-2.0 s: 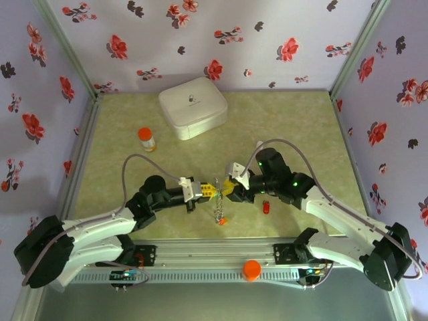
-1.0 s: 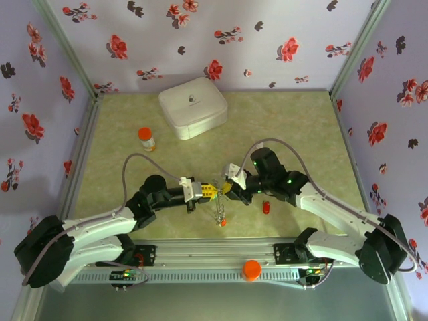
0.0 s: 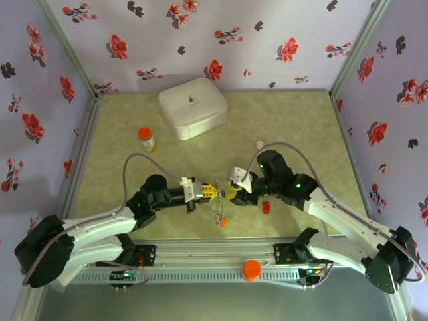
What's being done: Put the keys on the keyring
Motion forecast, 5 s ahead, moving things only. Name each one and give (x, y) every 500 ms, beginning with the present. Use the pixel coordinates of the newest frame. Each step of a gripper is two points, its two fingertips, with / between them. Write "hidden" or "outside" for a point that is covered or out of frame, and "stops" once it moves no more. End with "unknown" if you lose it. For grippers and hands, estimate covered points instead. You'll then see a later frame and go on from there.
robot's right gripper: (227, 197)/(228, 189) (223, 193)/(224, 192) (222, 191)/(222, 191) (223, 191)/(224, 185) (221, 187)/(221, 187) (220, 188)/(220, 187) (219, 189)/(219, 188) (221, 190)/(222, 181) (219, 187)/(219, 186) (220, 189)/(220, 188) (219, 190)/(219, 190)

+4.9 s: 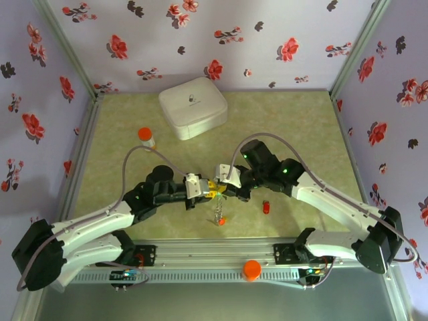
key with black tag: (223, 197) (221, 191) (219, 188) (220, 191) (223, 196) (221, 197) (219, 194) (215, 190) (213, 189) (214, 188) (215, 186)
robot's left gripper: (217, 188)/(217, 192) (217, 191)/(217, 191) (216, 192)/(216, 192) (217, 189)/(217, 189) (214, 186)/(215, 192) (214, 188)/(215, 191) (213, 190)/(214, 190) (214, 189)/(214, 189) (213, 188)/(213, 189) (213, 185)/(213, 185) (213, 184)/(213, 185)
robot's right gripper: (220, 190)/(220, 190) (219, 192)/(219, 189) (223, 192)/(224, 185) (219, 191)/(219, 186) (220, 190)/(220, 190) (218, 191)/(218, 191) (223, 191)/(224, 184) (221, 189)/(221, 185) (222, 193)/(223, 185) (215, 198)/(217, 188) (217, 188)/(217, 187)

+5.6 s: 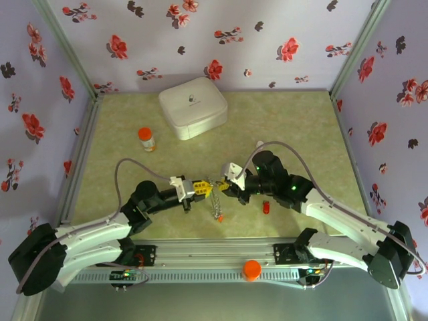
metal keyring disc with tagged keys: (215, 199) (212, 198) (190, 198) (190, 199) (206, 199) (210, 199) stops
key with black tag: (217, 184) (214, 182) (197, 182) hidden hidden (235, 191) stops
robot's left gripper: (212, 187)/(212, 187) (199, 169)/(207, 181) (122, 148)/(140, 148) (132, 154)/(150, 153) (136, 154)/(154, 153) (146, 155)/(164, 156) (169, 159)/(183, 161) (186, 164)/(197, 165) (178, 168)/(189, 167) stops
robot's right gripper: (219, 187)/(220, 186) (221, 185)/(221, 185) (188, 181)/(188, 181) (211, 189)/(211, 188) (238, 195)/(238, 194) (248, 191)/(248, 186) (231, 181)/(237, 176) (224, 180)/(231, 177) (213, 176)/(219, 173) (213, 181)/(217, 179) (212, 181)/(214, 180)

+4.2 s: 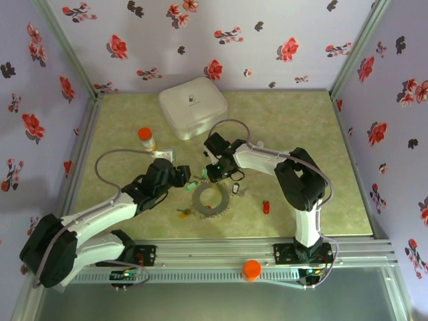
robot's left gripper: (177, 168)/(188, 168) (176, 169)/(187, 168) (176, 169)/(187, 168) (181, 170)/(191, 169) (185, 170)/(195, 171) (187, 168)/(197, 169) (187, 168)/(196, 169) (186, 167)/(196, 167) (184, 165)/(194, 165) (183, 164)/(193, 165) (179, 157)/(190, 163)
robot's right gripper: (213, 178)/(218, 176) (213, 181)/(215, 180) (212, 181)/(215, 180) (230, 193)/(234, 192) (229, 203)/(233, 202) (229, 205)/(232, 204) (228, 205)/(228, 205) (231, 203)/(231, 202) (231, 204)/(233, 203) (232, 200)/(232, 200) (217, 179)/(217, 179)

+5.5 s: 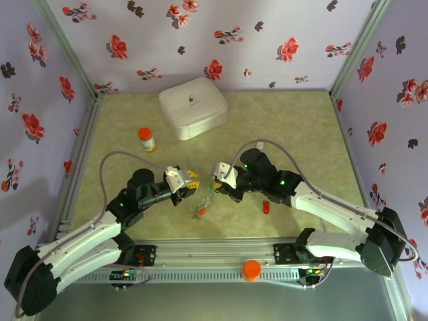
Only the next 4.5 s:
robot's left gripper: (197, 176)/(200, 182) (206, 188)/(208, 195) (208, 190)/(208, 196) (208, 192)/(208, 192) (208, 191)/(208, 192) (209, 191)/(209, 191) (208, 188)/(209, 193) (208, 189)/(209, 196) (208, 194)/(209, 195) (208, 195)/(208, 195)
robot's right gripper: (214, 185)/(214, 185) (213, 192)/(213, 192) (210, 193)/(210, 193) (209, 192)/(209, 187) (215, 196)/(216, 188) (212, 191)/(212, 188) (212, 192)/(212, 191) stops

